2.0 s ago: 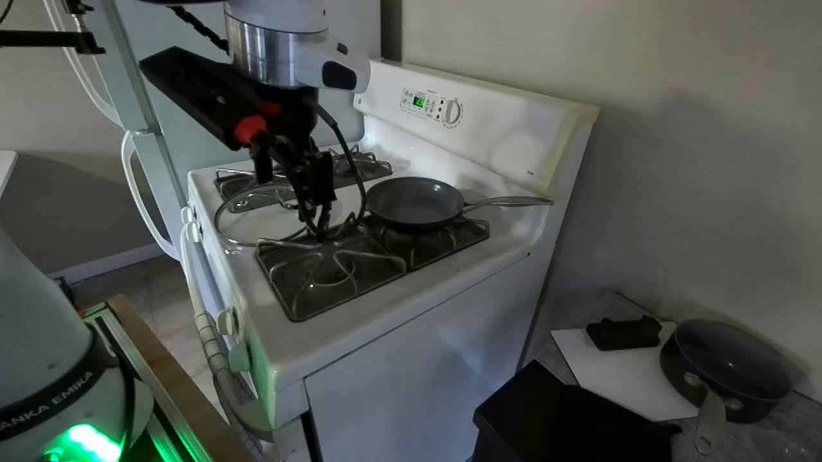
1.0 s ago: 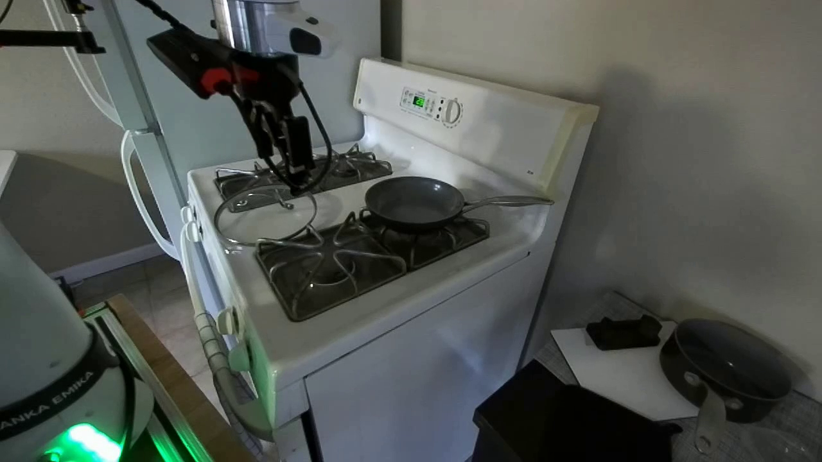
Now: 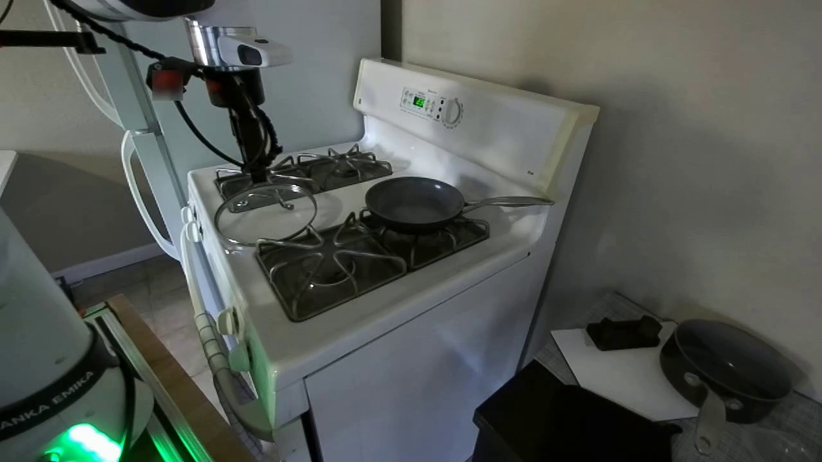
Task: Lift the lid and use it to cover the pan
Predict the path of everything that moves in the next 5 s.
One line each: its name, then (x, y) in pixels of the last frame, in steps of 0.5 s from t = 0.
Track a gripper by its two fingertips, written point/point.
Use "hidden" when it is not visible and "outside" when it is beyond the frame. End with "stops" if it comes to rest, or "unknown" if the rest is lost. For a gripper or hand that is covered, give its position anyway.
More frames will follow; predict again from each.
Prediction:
glass lid with metal rim: (266, 214) (266, 214) (266, 214) (266, 214) (267, 214) (268, 213) (269, 212) (269, 210) (275, 202) (287, 184) (303, 160)
gripper: (262, 182)/(252, 166) (267, 186)/(261, 169) (265, 199)/(262, 181) (265, 202)/(264, 186) (267, 203)/(266, 189) (269, 205)/(269, 194) (273, 203)/(273, 200) (272, 202)/(272, 202) (275, 197)/(275, 197) (284, 183)/(284, 183) (288, 148)/(288, 148)

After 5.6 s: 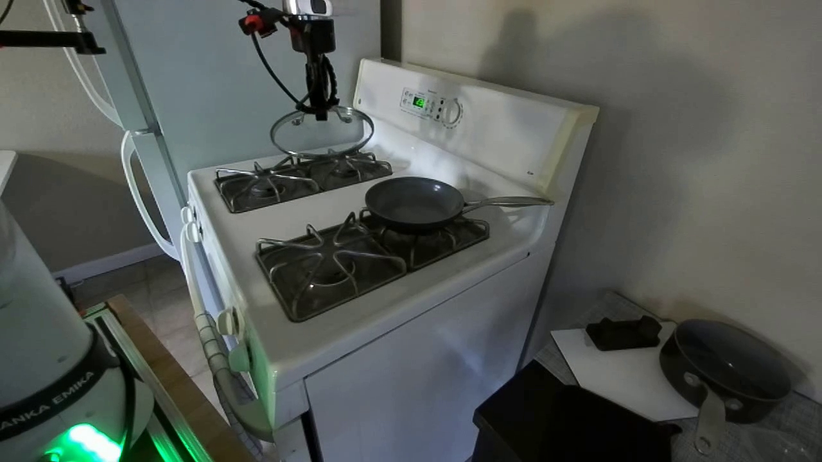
glass lid with metal rim: (322, 132) (346, 141) (371, 150) (385, 161) (399, 172) (405, 181) (410, 186) (412, 191) stops
gripper: (324, 122)/(324, 122) (327, 128)/(327, 128) (371, 139)/(371, 139) (395, 150)/(395, 150) (402, 160)/(402, 160) (406, 172)/(406, 172) (412, 176)/(412, 176) (414, 183)/(414, 183) stops

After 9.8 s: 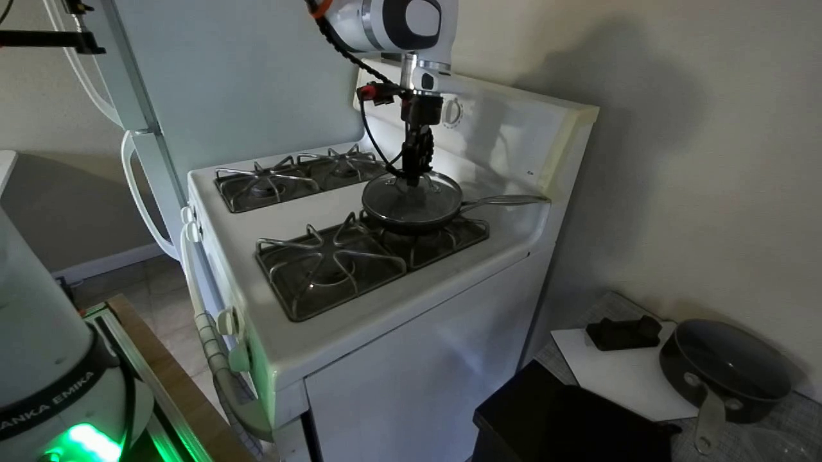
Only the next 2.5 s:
gripper: (414, 188)/(414, 188) (410, 188)/(411, 187) (411, 188)/(414, 186) (407, 183)/(417, 177) (416, 151)/(420, 145) (423, 105)/(410, 99)

